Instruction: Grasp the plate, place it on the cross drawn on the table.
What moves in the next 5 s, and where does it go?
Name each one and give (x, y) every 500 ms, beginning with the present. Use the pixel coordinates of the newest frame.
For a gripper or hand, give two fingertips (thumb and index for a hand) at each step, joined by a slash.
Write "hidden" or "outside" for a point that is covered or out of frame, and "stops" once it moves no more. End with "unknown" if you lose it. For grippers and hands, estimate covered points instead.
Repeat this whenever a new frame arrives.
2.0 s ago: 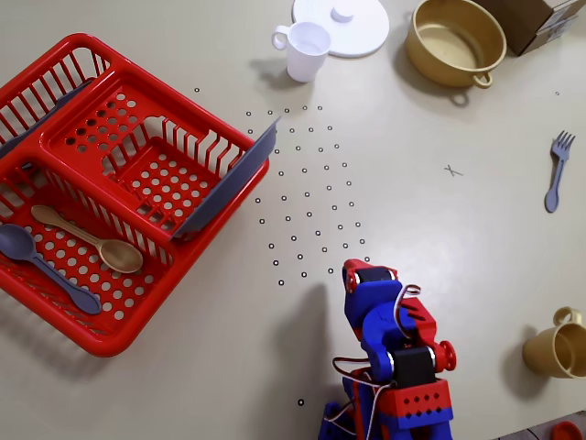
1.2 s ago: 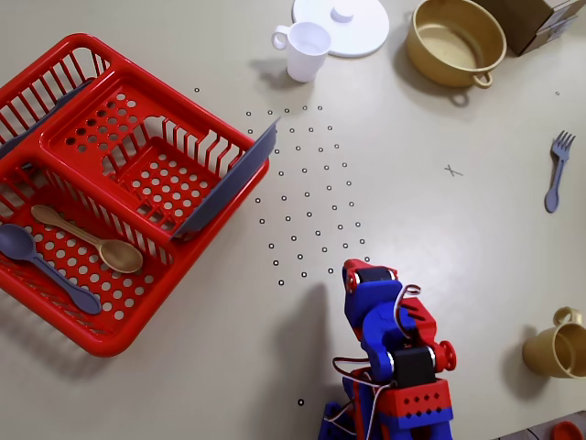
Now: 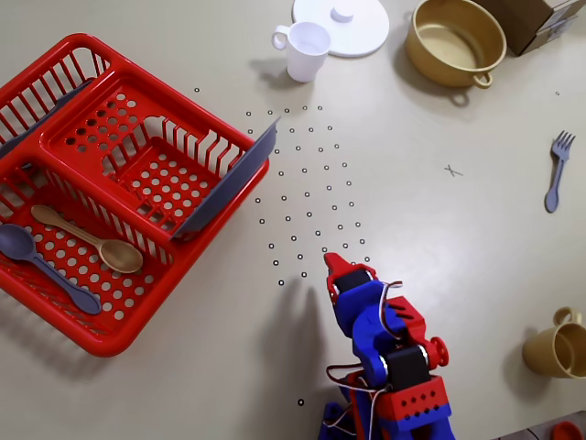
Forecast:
blue-gray plate: (228, 181) (228, 181) (228, 181) (228, 181) (223, 180) (210, 178) (214, 146) (231, 64) (386, 12) (477, 74) (479, 140)
red dish rack: (104, 192) (104, 192) (104, 192) (104, 192) (101, 191) (93, 188) (87, 192) stops
red and blue gripper: (326, 254)/(328, 261) (311, 189)/(315, 198) (283, 149)/(292, 161) (235, 145)/(254, 164) (210, 157)/(231, 176) (205, 167)/(222, 181) (218, 143)/(225, 155) (248, 71)/(253, 88) (391, 32)/(389, 51) (483, 72)/(479, 87) (478, 135)/(476, 146)

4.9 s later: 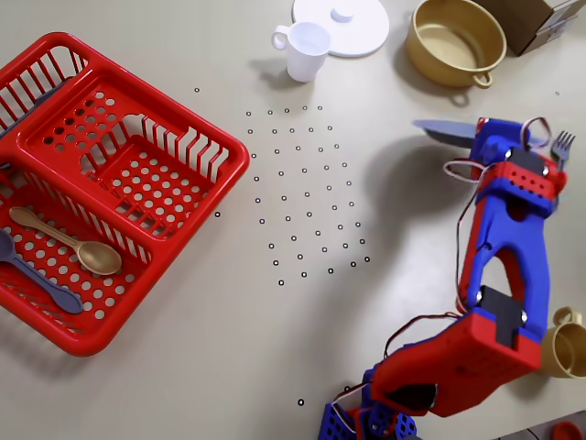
blue-gray plate: (482, 137) (468, 148) (457, 161) (451, 145) (447, 147) stops
red and blue gripper: (481, 131)/(479, 142) (466, 153)/(464, 162) (449, 160)/(446, 170) (443, 150)/(441, 172) (403, 133)/(399, 147) (376, 149)/(371, 159) (357, 188)/(353, 196) (338, 226)/(334, 234) (331, 248)/(328, 255) (333, 260)/(329, 267) (333, 265)/(330, 271)

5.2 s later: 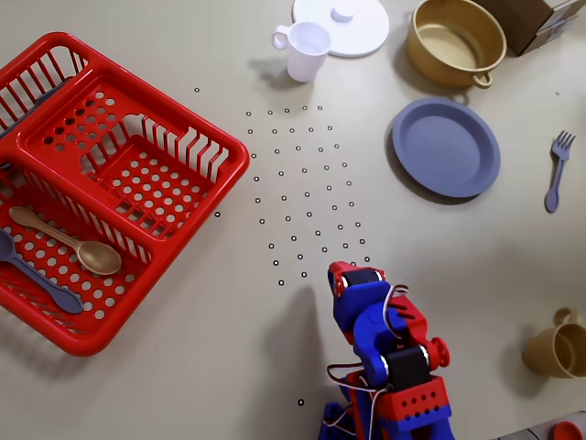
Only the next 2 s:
human hand: outside (550, 17)/(526, 25) (583, 27)/(569, 35) outside outside

